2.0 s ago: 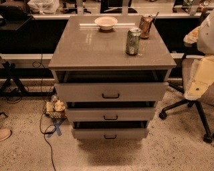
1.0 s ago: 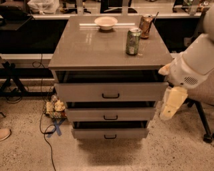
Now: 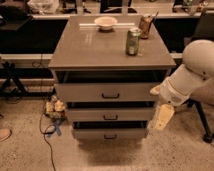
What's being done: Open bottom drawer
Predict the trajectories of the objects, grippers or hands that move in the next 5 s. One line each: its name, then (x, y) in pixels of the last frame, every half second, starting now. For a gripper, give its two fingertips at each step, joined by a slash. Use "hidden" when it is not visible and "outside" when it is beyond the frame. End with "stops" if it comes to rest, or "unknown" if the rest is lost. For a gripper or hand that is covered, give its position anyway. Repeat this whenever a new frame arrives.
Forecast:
robot gripper with yellow fingers: (150, 92)/(158, 130) (157, 100)/(166, 135) (153, 112)/(164, 143) (153, 113)/(163, 144) (149, 117)/(159, 146) (145, 122)/(154, 150) (140, 127)/(149, 155) (139, 126)/(146, 154) (136, 126)/(142, 153) (130, 127)/(136, 153) (128, 126)/(133, 152)

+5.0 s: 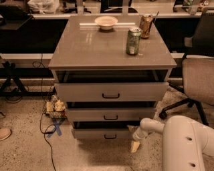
grey drawer with black handle: (110, 130) (110, 130) (110, 130) (110, 131) (110, 132) (110, 134) stops
robot gripper with yellow fingers: (128, 126)/(133, 152) (126, 122)/(130, 148) (125, 123)/(128, 145) (125, 125)/(127, 143) (126, 128)/(127, 140) (127, 131)/(128, 140) (128, 133)/(129, 142) (129, 131)/(130, 144) (129, 130)/(131, 147) (130, 127)/(132, 154) (130, 130)/(132, 155)

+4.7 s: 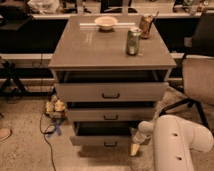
grey drawer with black handle: (110, 135) (110, 135) (110, 137) (110, 141) (110, 143) (110, 143) (110, 143) (110, 143) (110, 143) (110, 144) (111, 146)
robot gripper with yellow fingers: (130, 128)/(132, 155) (130, 132)/(132, 156) (130, 137)/(132, 155) (131, 142)/(132, 155) (132, 148)/(133, 157) (132, 148)/(133, 157) (134, 146)/(134, 160) (134, 144)/(135, 166) (133, 143)/(136, 170) (132, 148)/(133, 168) (132, 153)/(133, 166)

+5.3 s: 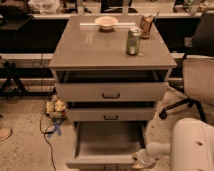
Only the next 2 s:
robot gripper with yellow fingers: (132, 157)/(133, 166) (134, 159)/(135, 169) (134, 159)/(135, 169) (136, 156)/(138, 170) (143, 146)/(147, 170)

